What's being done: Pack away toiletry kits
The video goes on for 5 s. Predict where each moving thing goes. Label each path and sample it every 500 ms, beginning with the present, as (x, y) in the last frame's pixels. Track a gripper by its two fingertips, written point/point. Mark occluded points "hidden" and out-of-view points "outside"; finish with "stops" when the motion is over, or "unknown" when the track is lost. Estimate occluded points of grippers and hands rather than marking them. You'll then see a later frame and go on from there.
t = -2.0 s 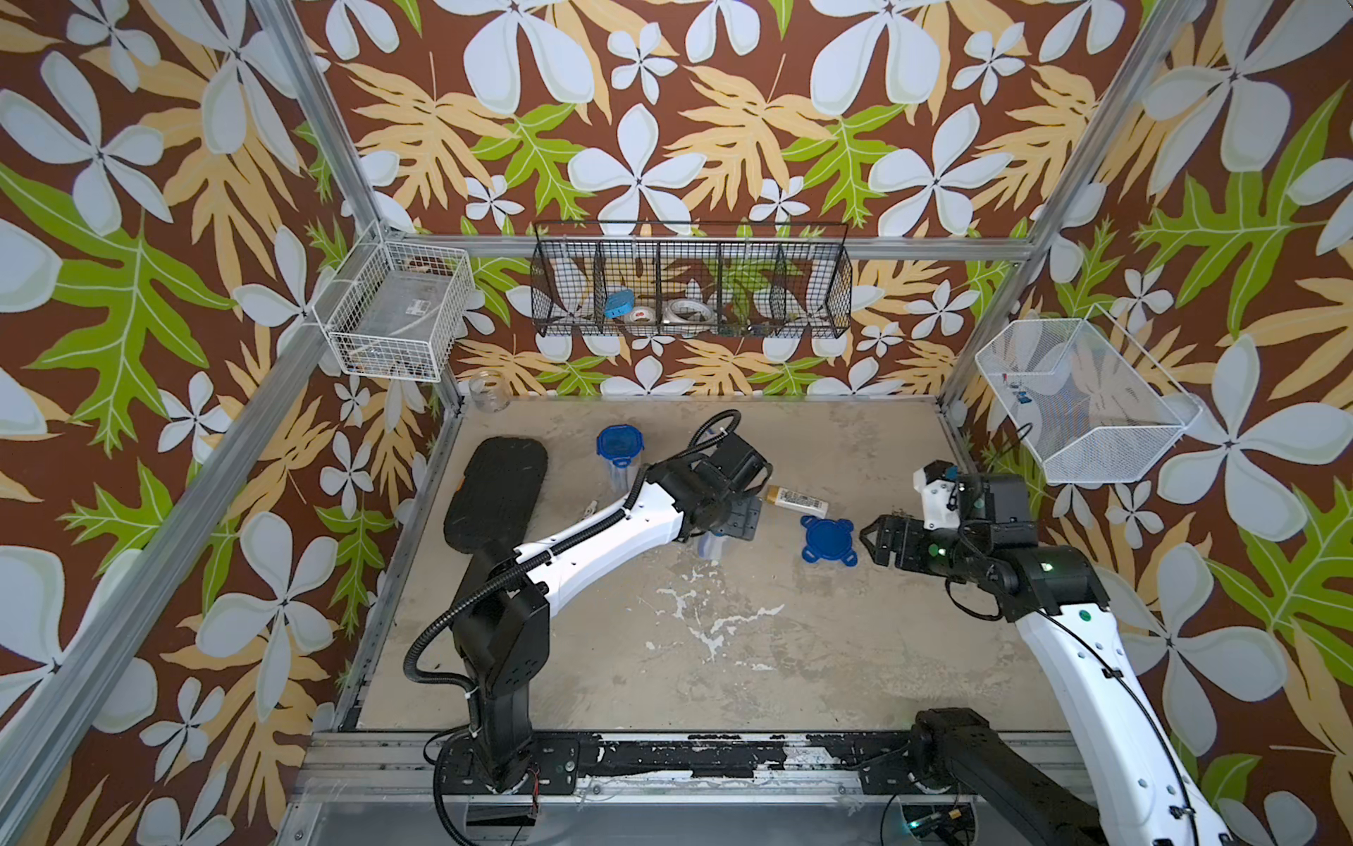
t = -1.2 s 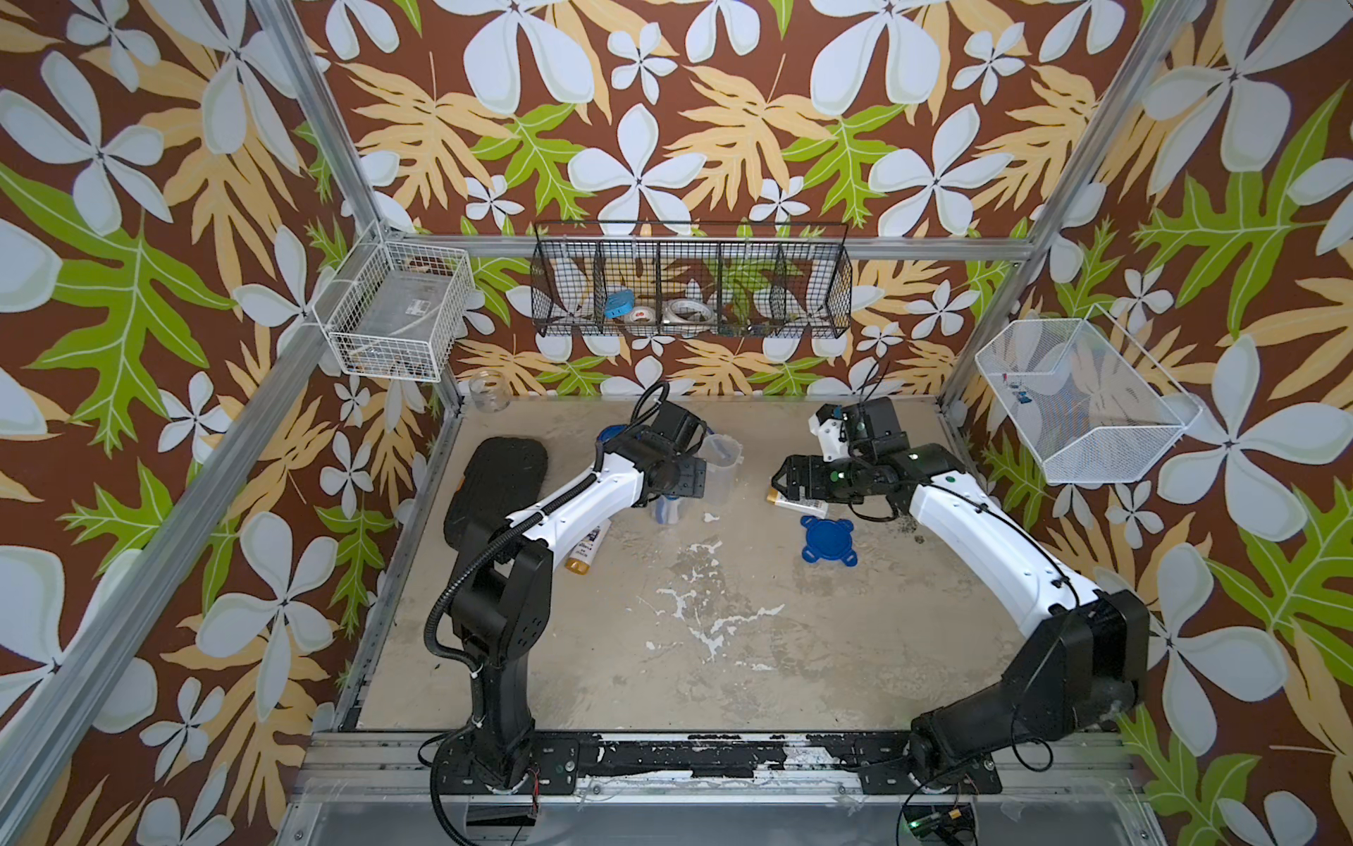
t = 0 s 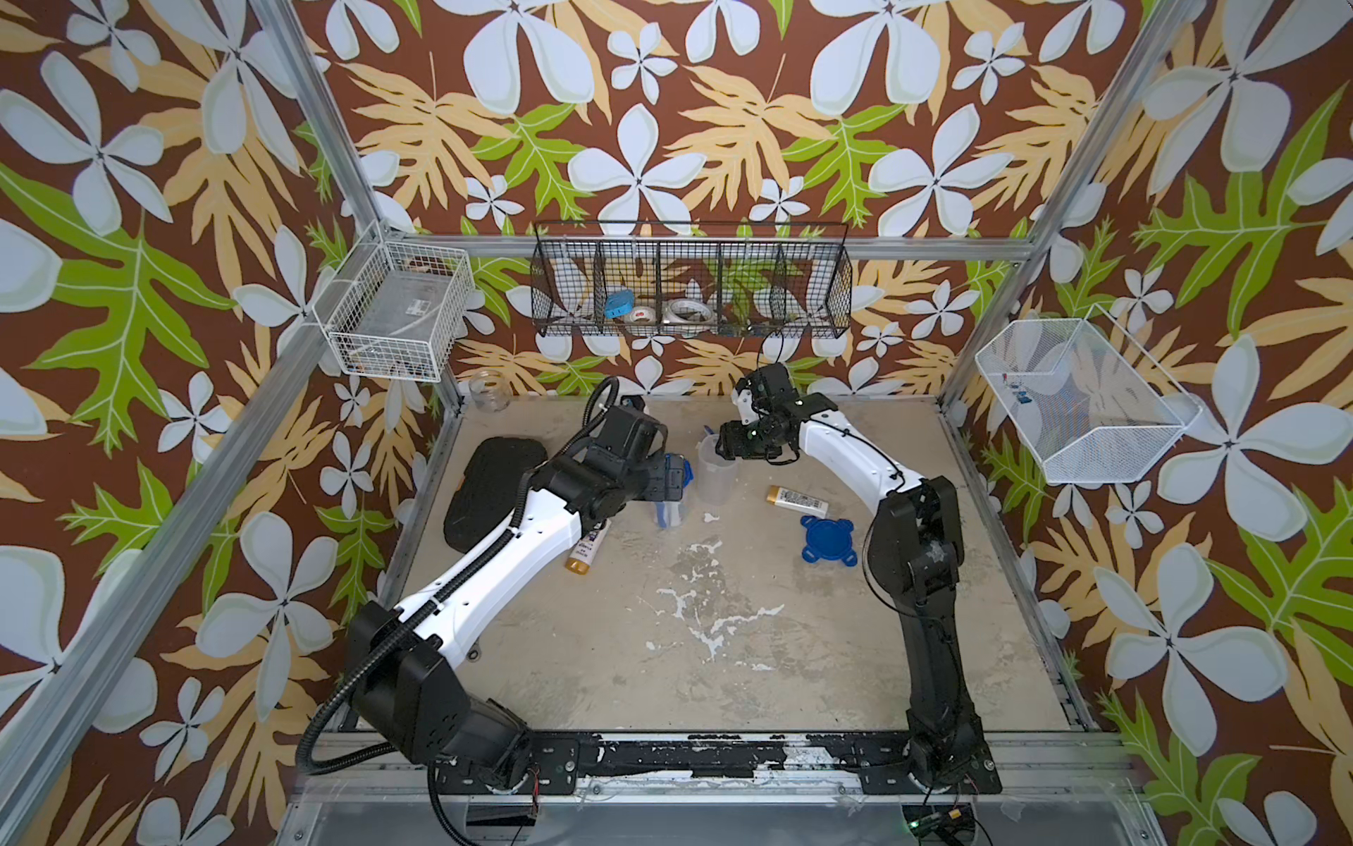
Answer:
open clear container: (719, 459) (727, 461) (729, 493) (755, 590) stops
robot's left gripper: (621, 469)/(677, 472) (607, 478)/(665, 479) (594, 501)/(652, 500) (561, 542)/(610, 529) (571, 548)/(617, 543) (578, 561)/(620, 555) (615, 575)/(656, 568) (580, 542)/(622, 535) (589, 531)/(627, 525) (588, 549)/(628, 543) (582, 573)/(625, 569)
robot's right gripper: (717, 449)/(743, 449) (737, 458)/(745, 457) (752, 479)/(755, 478) (772, 570)/(776, 568) (763, 582)/(767, 580) (753, 579)/(772, 568) (753, 575)/(777, 561) (748, 574)/(787, 552) (754, 568)/(798, 547) stops

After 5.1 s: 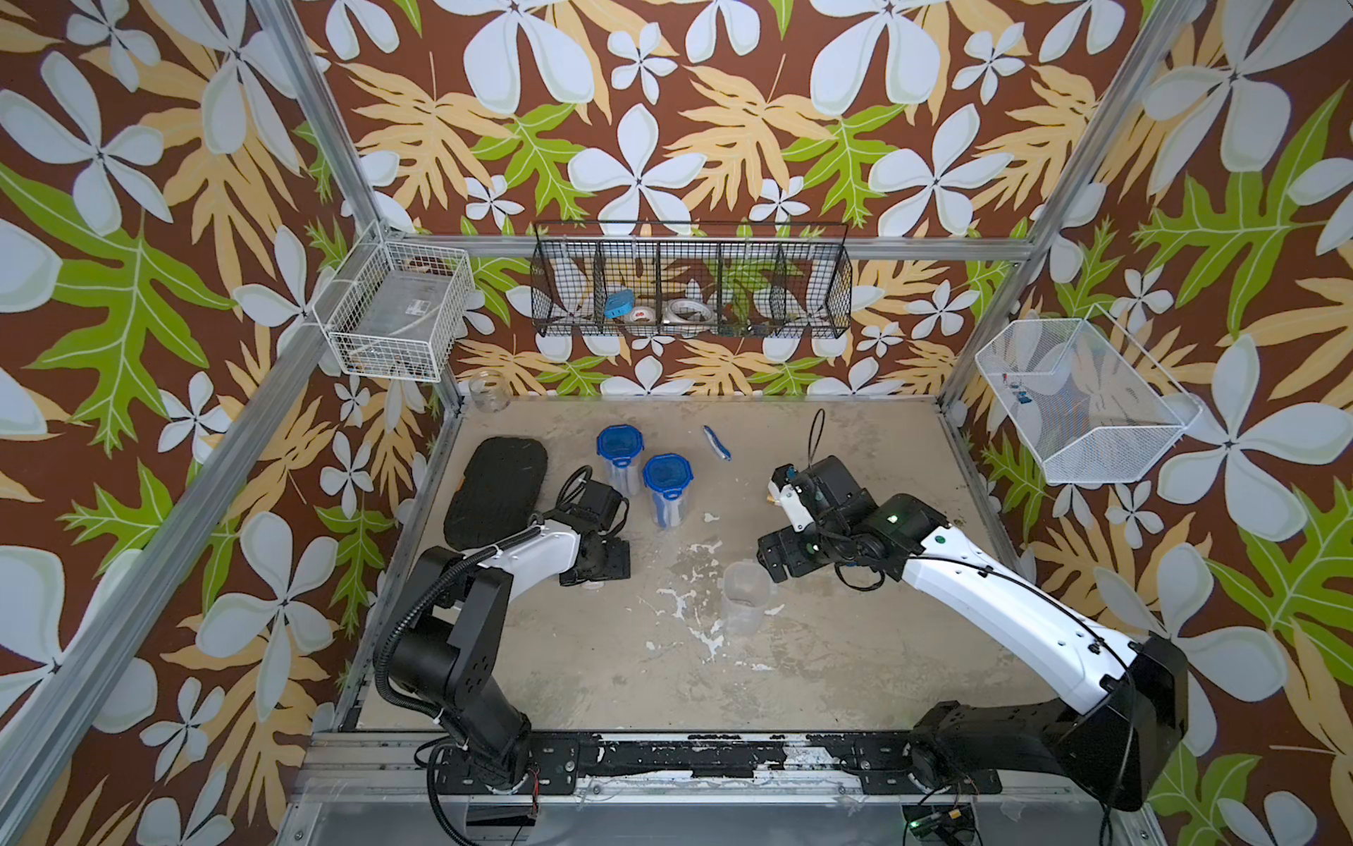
white bottle with orange cap: hidden hidden hidden (626, 552) (639, 537) (685, 548) (712, 554) (728, 555) (743, 555) (757, 556) (756, 577)
robot's left gripper: (582, 574)/(623, 570) (586, 574)/(605, 573) (594, 580)/(610, 577) (612, 576)/(629, 575) (626, 558)/(643, 560) (677, 560)/(693, 567) (700, 567)/(716, 577) (701, 556)/(723, 570) (662, 563)/(707, 573) stops
robot's right gripper: (761, 557)/(808, 538) (767, 545)/(815, 529) (769, 545)/(816, 531) (769, 557)/(814, 543) (746, 546)/(786, 533) (711, 540)/(744, 535) (703, 539)/(723, 538) (716, 537)/(722, 537) (755, 555)/(763, 551) (748, 553)/(757, 547) (739, 587)/(749, 578)

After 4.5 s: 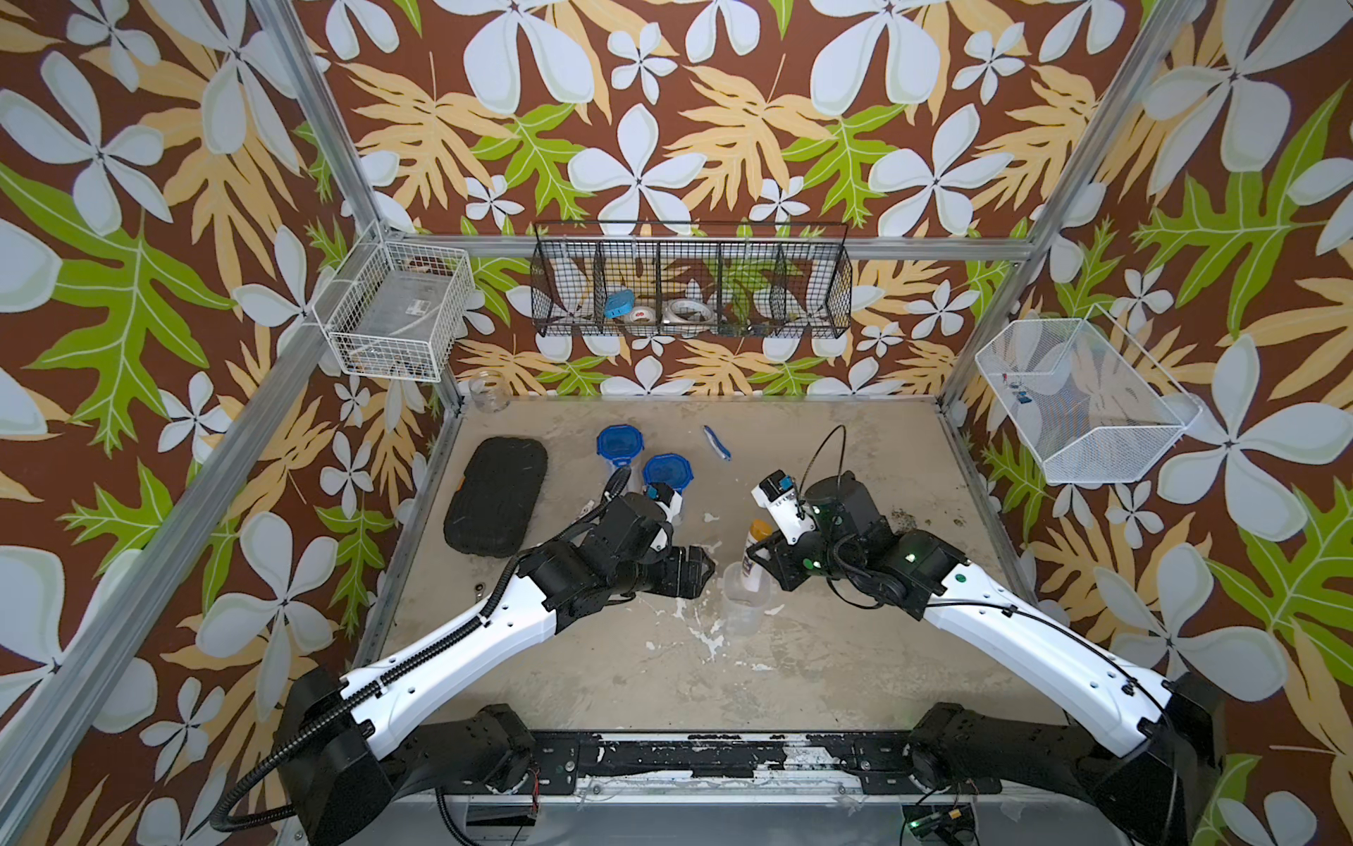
white bottle with orange cap: (757, 556) (756, 577) (755, 597) stops
white bottle with orange cap: hidden hidden hidden (797, 501) (797, 501) (799, 508) (786, 518) (771, 527) (755, 537) (748, 545) (742, 554)
robot's left gripper: (668, 561)/(713, 567) (671, 562)/(715, 567) (675, 558)/(718, 564) (679, 553)/(723, 561) (692, 547)/(742, 555) (699, 548)/(748, 555) (698, 543)/(748, 551) (696, 533)/(747, 538) (722, 530)/(763, 531) (747, 534)/(753, 534) (739, 519)/(749, 521)
robot's right gripper: (748, 553)/(757, 547) (739, 587)/(749, 578) (736, 574)/(751, 561) (769, 514)/(811, 500) (774, 497)/(812, 485) (772, 513)/(808, 503) (790, 522)/(807, 516) (776, 515)/(783, 511) (749, 559)/(755, 552) (748, 576)/(757, 563) (786, 565)/(825, 544)

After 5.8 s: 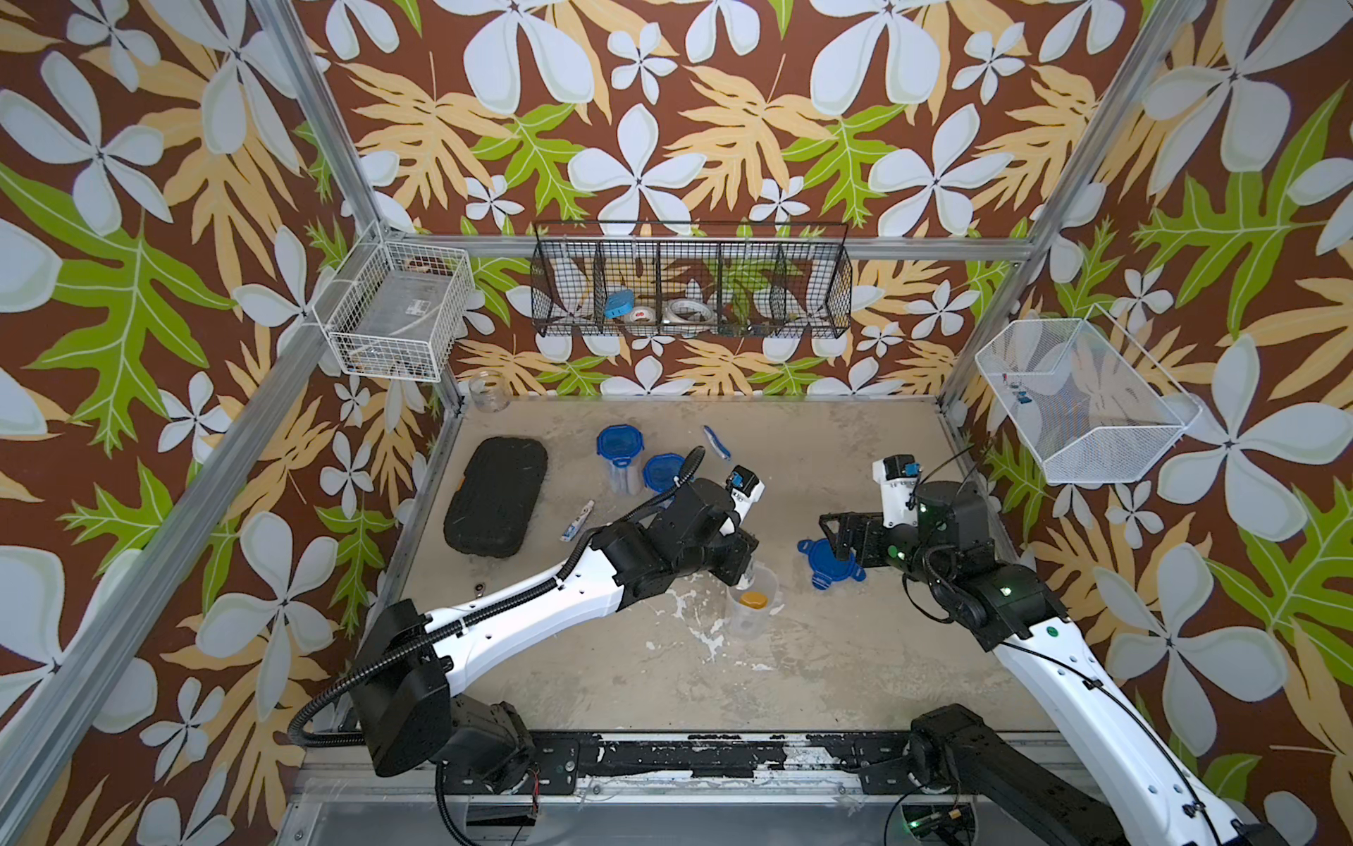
blue toothbrush: (717, 442) (717, 442) (717, 442) (717, 442) (717, 442) (718, 442) (721, 441) (739, 434) (781, 423) (798, 418) hidden
robot's left gripper: (746, 537)/(757, 544) (747, 551)/(760, 560) (736, 540)/(768, 560) (659, 534)/(704, 535) (656, 540)/(701, 538) (655, 539)/(700, 535) (661, 533)/(706, 531) (659, 523)/(704, 520) (658, 527)/(702, 525) (663, 526)/(706, 523) (671, 527)/(715, 522)
robot's right gripper: (821, 519)/(868, 518) (811, 520)/(856, 520) (772, 479)/(809, 479) (724, 464)/(756, 458) (711, 458)/(741, 449) (707, 448)/(726, 442) (718, 451)/(727, 448) (731, 463)/(734, 461) (772, 462)/(796, 457) (792, 425)/(820, 425) (784, 415)/(814, 413)

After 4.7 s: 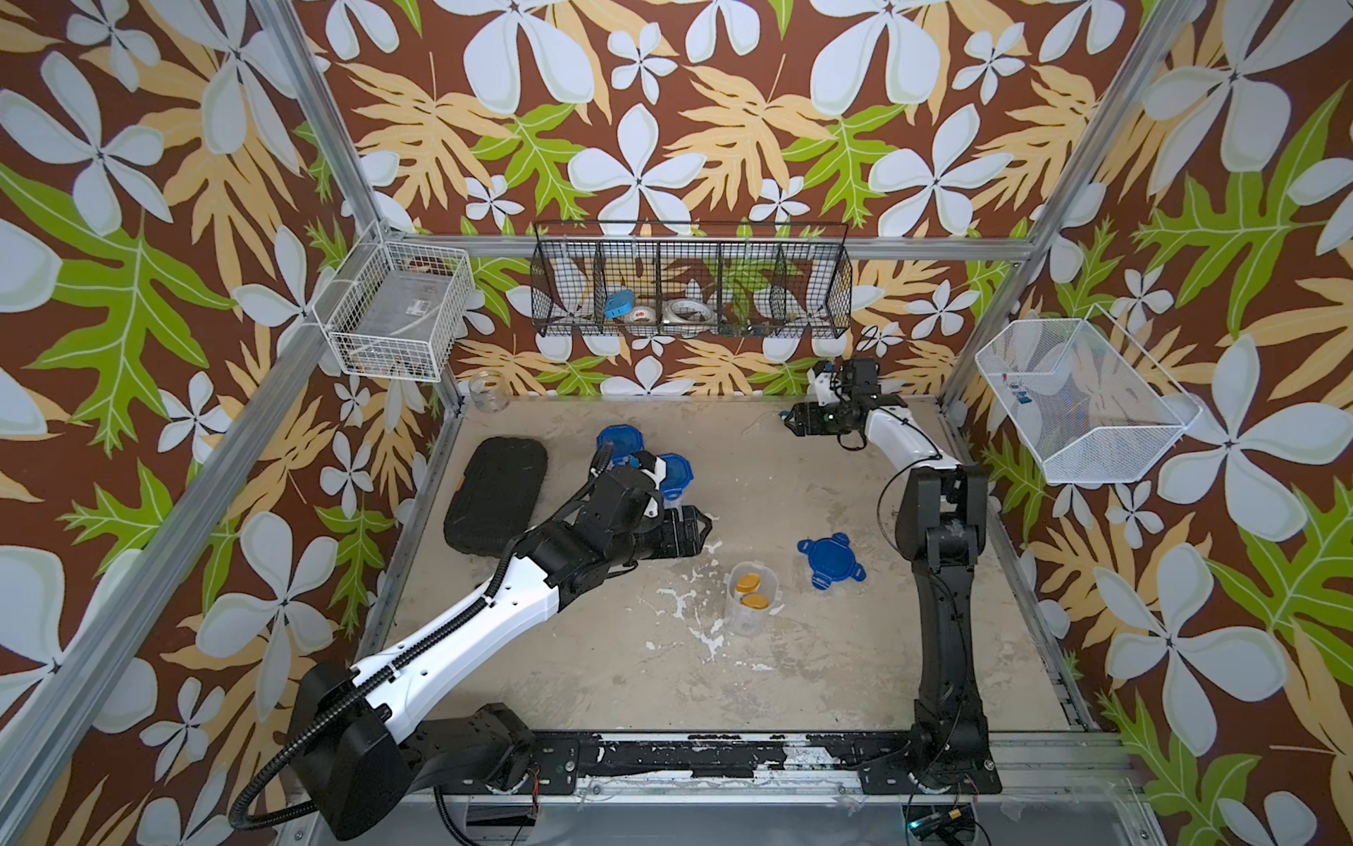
robot's left gripper: (666, 527)/(710, 523) (672, 521)/(716, 517) (668, 517)/(710, 511) (670, 518)/(711, 510) (639, 521)/(678, 510) (627, 518)/(664, 506) (618, 514)/(657, 502) stops
robot's right gripper: (786, 421)/(815, 419) (784, 416)/(815, 414) (782, 420)/(811, 419) (768, 415)/(797, 419) (751, 418)/(783, 427) (753, 424)/(778, 430) (763, 432)/(779, 434) (776, 443)/(779, 443) (785, 469)/(788, 469) (769, 528)/(781, 527) (753, 499)/(787, 486)

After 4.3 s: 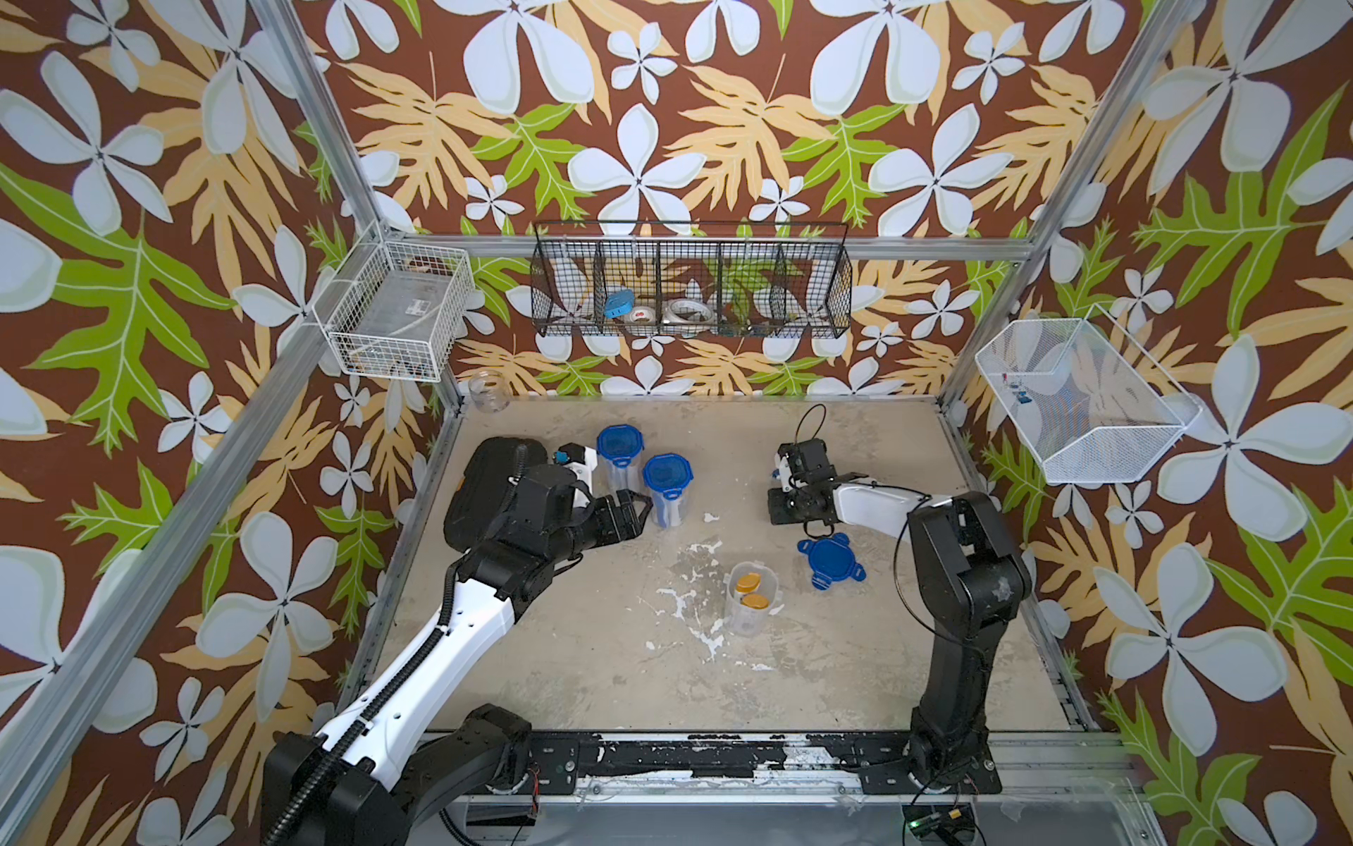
blue clip lid: (831, 560) (831, 560) (831, 560) (831, 560) (831, 560) (831, 560) (847, 563) (888, 571) stops
blue toothbrush: hidden hidden hidden (784, 486) hidden hidden hidden (805, 529) (786, 499) (777, 516) (768, 532)
robot's left gripper: (612, 511)/(650, 501) (612, 513)/(650, 504) (614, 515)/(651, 505) (617, 517)/(653, 505) (621, 515)/(657, 503) (620, 513)/(657, 503) (620, 510)/(657, 499) (630, 501)/(666, 491) (694, 499)/(732, 497) (751, 516)/(786, 518) (761, 517)/(779, 517)
robot's right gripper: (777, 512)/(781, 511) (761, 511)/(794, 502) (743, 478)/(778, 465) (754, 494)/(788, 485) (758, 530)/(798, 515) (767, 531)/(799, 519) (792, 532)/(802, 529) (795, 526)/(802, 523) (788, 509)/(793, 505) (771, 543)/(774, 537) (767, 546)/(770, 540)

